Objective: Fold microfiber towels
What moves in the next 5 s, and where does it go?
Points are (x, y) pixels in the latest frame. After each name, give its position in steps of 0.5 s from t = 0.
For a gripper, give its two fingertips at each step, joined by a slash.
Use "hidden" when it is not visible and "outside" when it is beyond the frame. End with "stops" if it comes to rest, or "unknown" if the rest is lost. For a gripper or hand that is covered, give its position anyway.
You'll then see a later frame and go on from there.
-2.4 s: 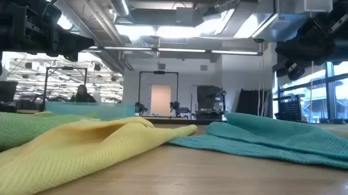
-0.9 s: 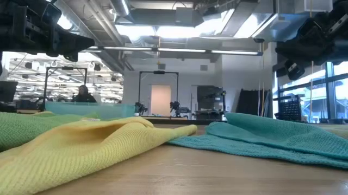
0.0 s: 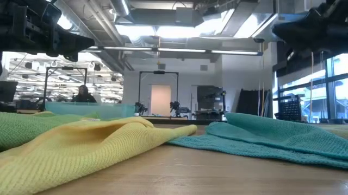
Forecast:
robot's left gripper: (94, 43)/(94, 43) (94, 43)/(94, 43) (96, 30)/(96, 30) outside outside outside outside (172, 36)/(172, 36) (192, 38)/(192, 38) (188, 15)/(188, 15) (180, 12)/(180, 12)
robot's right gripper: (272, 28)/(271, 31) (272, 4)/(271, 7) (242, 35)/(243, 38) (205, 27)/(206, 30) (222, 54)/(223, 57) (188, 14)/(188, 17) (222, 43)/(222, 45) (270, 41)/(270, 44) (266, 36)/(266, 39) (259, 43)/(260, 52) (254, 49)/(257, 61)

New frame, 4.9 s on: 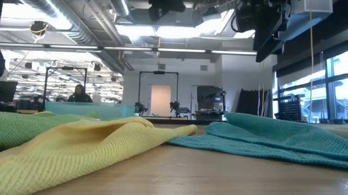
pale green microfiber towel: (302, 128) (302, 128) (302, 128) (302, 128) (302, 128) (302, 128) (302, 128) (302, 128) (302, 128) (289, 123) (239, 99)
robot's left gripper: (182, 10)/(182, 10) (176, 15)/(176, 15) (144, 19)/(144, 19) (130, 12)/(130, 12) (121, 13)/(121, 13) (124, 14)/(124, 14) (124, 8)/(124, 8) (122, 5)/(122, 5) (121, 5)/(121, 5) (123, 6)/(123, 6) outside
robot's right gripper: (255, 50)/(257, 62) (254, 44)/(258, 57) (262, 52)/(273, 63) (242, 95)/(254, 104) (265, 104)/(272, 108) (264, 110)/(269, 113) (236, 106)/(239, 110) (244, 124)/(242, 127) (246, 132)/(245, 132) (236, 105)/(236, 105) (203, 36)/(203, 36)

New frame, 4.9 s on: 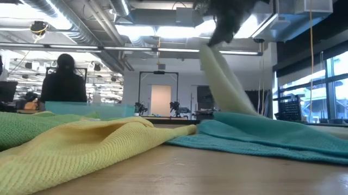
pale green microfiber towel: (242, 101) (227, 89) (212, 77) (202, 69) (197, 67) (193, 65) (196, 62) (202, 59) (197, 63) (195, 65) (192, 67)
robot's right gripper: (207, 46)/(207, 46) (197, 4)/(197, 4) outside outside outside outside outside outside outside outside outside

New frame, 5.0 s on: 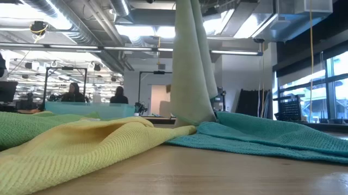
pale green microfiber towel: (192, 67) (192, 68) (192, 67) (181, 62) (152, 59) (118, 65) (93, 69) (103, 71) (108, 72) (118, 72) (105, 64)
robot's right gripper: outside outside outside outside outside outside outside outside outside outside/(107, 6) outside/(112, 15)

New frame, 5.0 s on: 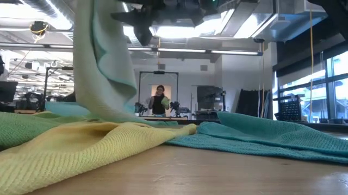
pale green microfiber towel: (105, 64) (106, 67) (108, 67) (108, 67) (110, 67) (118, 66) (149, 60) (176, 54) (186, 46) (195, 38) (194, 57)
robot's left gripper: outside outside outside outside outside outside outside outside outside outside (140, 13)/(140, 13)
robot's right gripper: outside/(112, 15) (131, 26)/(127, 42) (108, 30)/(112, 42) (102, 37)/(112, 48) (102, 56)/(112, 62) (115, 59)/(117, 60) (179, 28)/(179, 28) (224, 5)/(224, 5) outside outside (251, 3)/(251, 3)

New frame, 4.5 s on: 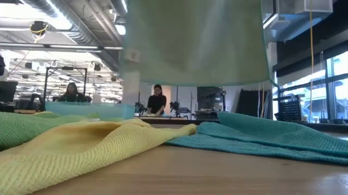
pale green microfiber towel: (195, 38) (194, 57) (192, 76) (191, 95) (191, 95) (193, 99) (193, 104) (190, 101) (190, 102) (191, 106) (191, 111)
robot's left gripper: outside (140, 13)/(140, 13) (142, 66)/(142, 66) (144, 63)/(144, 63) (142, 61)/(142, 61) (129, 74)/(129, 74) (123, 94)/(123, 94) (141, 78)/(141, 78) (139, 80)/(139, 80) (134, 83)/(134, 83) (118, 101)/(118, 101)
robot's right gripper: outside (251, 3)/(251, 3) (239, 62)/(239, 62) (236, 64)/(236, 63) (246, 62)/(246, 63) (257, 72)/(256, 73) (266, 97)/(266, 97) (235, 70)/(235, 70) (234, 74)/(234, 74) (243, 84)/(243, 84) (263, 102)/(263, 102)

